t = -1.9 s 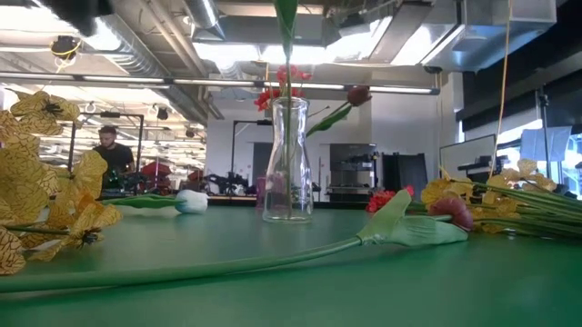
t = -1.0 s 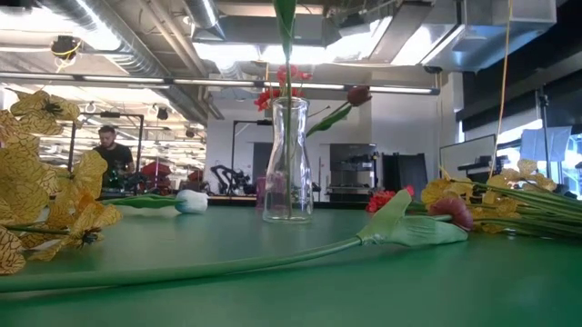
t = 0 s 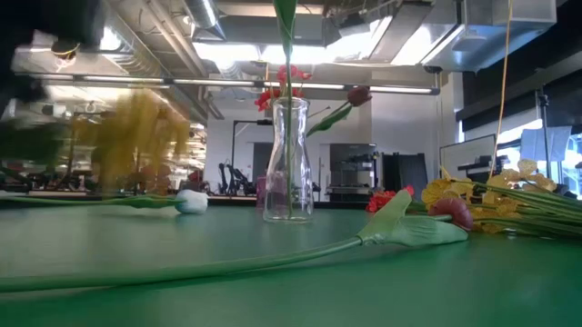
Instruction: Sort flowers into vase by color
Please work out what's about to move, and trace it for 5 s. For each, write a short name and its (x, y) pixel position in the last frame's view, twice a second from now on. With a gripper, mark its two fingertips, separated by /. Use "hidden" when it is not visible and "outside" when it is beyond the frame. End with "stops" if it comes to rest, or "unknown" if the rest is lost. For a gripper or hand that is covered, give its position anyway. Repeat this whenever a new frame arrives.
yellow flower bunch: (105, 147) hidden hidden (258, 25) (277, 43) (287, 67) (281, 80) (277, 84) stops
yellow flower bunch: (511, 203) (511, 203) (511, 203) (511, 203) (511, 203) (511, 203) (511, 203) (511, 203) (511, 203) (510, 203) (491, 98)
robot's left gripper: outside outside outside outside (288, 22)/(288, 17) (290, 46)/(289, 28) (240, 61)/(240, 40) (200, 72)/(199, 53) (192, 86)/(193, 68) stops
robot's right gripper: outside outside outside outside outside outside outside/(387, 3) (437, 66)/(442, 94) (567, 126)/(571, 148) outside (525, 126)/(525, 127)

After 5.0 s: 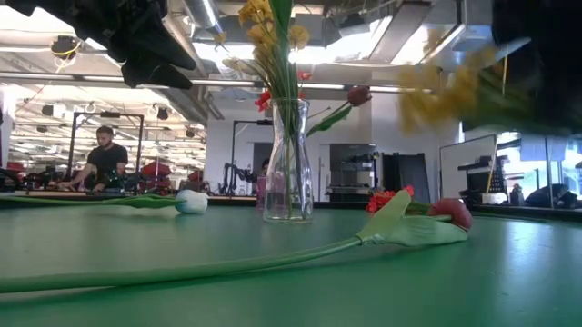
yellow flower bunch: (491, 98) (421, 38) (364, 18) (317, 26) (309, 37) (311, 49) (313, 61) stops
robot's right gripper: (525, 126)/(525, 127) (410, 3)/(411, 4) outside outside (302, 20)/(306, 29) outside/(312, 18) outside outside (424, 99)/(439, 96) (428, 182)/(445, 182) (443, 217)/(455, 215)

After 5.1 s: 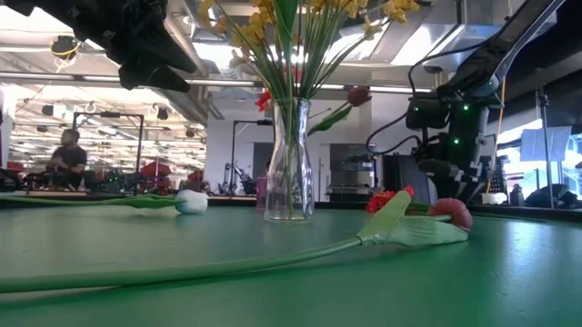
red flower bunch: (429, 206) (414, 182) (404, 94) (390, 19) (350, 14) (322, 24) (308, 38) (295, 48) (282, 56) (267, 60) (270, 69)
robot's right gripper: (445, 219)/(455, 217) (429, 197)/(430, 198) (414, 96)/(414, 96) (394, 7)/(394, 7) (346, 7)/(346, 7) (307, 29)/(307, 29) (280, 55)/(280, 55) (280, 67)/(280, 67) (274, 87)/(274, 87) (263, 82)/(263, 82) (264, 96)/(264, 96)

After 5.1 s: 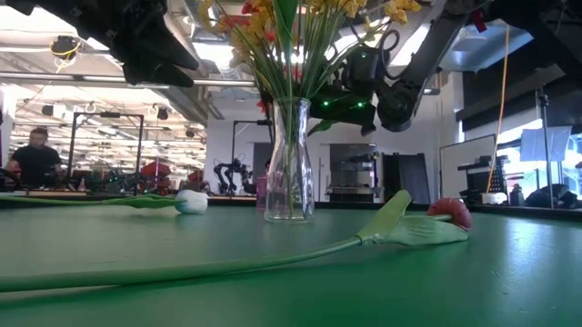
red flower bunch: (271, 71) (267, 82) (261, 97) (255, 102) (250, 104) (248, 109) stops
small pink vase: (272, 192) (273, 192) (272, 192) (273, 192) (275, 192) (281, 192) (287, 192) stops
dark red tulip: (318, 129) (315, 130) (314, 131) (315, 130) (317, 130) (332, 133) (339, 129) stops
red flower bunch: (283, 120) (285, 121) (286, 122) (287, 122) (288, 122) (294, 123) (300, 124) (304, 126) (310, 124) stops
robot's left gripper: (193, 84)/(196, 68) (193, 84)/(197, 68) (193, 84)/(197, 68) (193, 84)/(197, 68) (192, 86)/(196, 70) (192, 86)/(195, 71) (190, 89)/(194, 74) (190, 89)/(194, 74) (190, 89)/(194, 74) (190, 90)/(194, 74) (125, 164)/(128, 156)
robot's right gripper: (264, 96)/(264, 96) (265, 106)/(265, 106) (263, 117)/(263, 117) (258, 139)/(258, 139) (260, 126)/(262, 127) (267, 137)/(272, 140) (275, 118)/(280, 123) (291, 107)/(295, 113) (307, 80)/(310, 87) (346, 27)/(345, 40) outside

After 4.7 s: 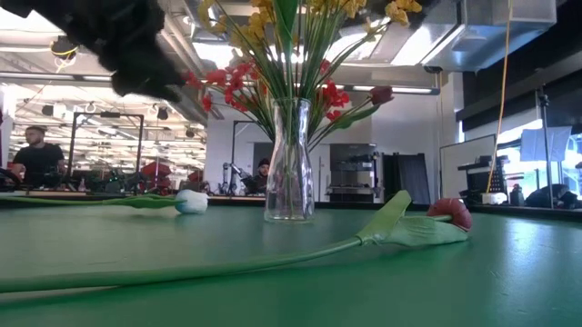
yellow flower bunch: (275, 84) (275, 84) (275, 84) (275, 84) (275, 84) (275, 84) (275, 84) (275, 84) (284, 93) (294, 101) (296, 102)
yellow flower bunch: (314, 64) (314, 64) (314, 64) (314, 64) (314, 64) (314, 64) (314, 64) (314, 64) (318, 69) (326, 76) (329, 77)
white tulip: (114, 202) (114, 202) (117, 191) (136, 138) hidden hidden hidden (259, 18) (275, 34) (286, 48) (288, 50)
clear glass vase: (290, 161) (290, 161) (290, 161) (290, 161) (290, 161) (290, 161) (290, 161) (290, 161) (297, 163) (309, 166) (313, 166)
long leafy tulip stem: (288, 73) (288, 73) (288, 73) (288, 73) (288, 73) (288, 73) (288, 73) (288, 73) (298, 76) (307, 79) (308, 80)
robot's left gripper: (181, 100)/(184, 84) (104, 191)/(108, 192) (78, 211)/(84, 218) (83, 183)/(83, 184) (153, 32)/(153, 32) outside outside outside outside (284, 32)/(288, 26) outside
robot's right gripper: outside/(370, 9) outside outside/(377, 8) outside/(379, 1) stops

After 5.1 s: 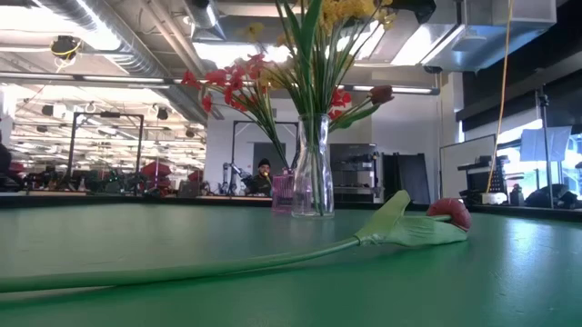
white tulip: (288, 50) (290, 50) (278, 50) (275, 50) stops
robot's left gripper: outside outside outside outside outside (169, 62)/(174, 51) (242, 39)/(243, 18) (267, 26)/(276, 9) (268, 30)/(275, 20) (268, 54)/(274, 45) (269, 51)/(277, 41)
robot's right gripper: outside/(380, 4) outside/(381, 4) outside/(382, 7) outside/(383, 8) outside/(394, 3) outside outside outside outside/(384, 4) stops

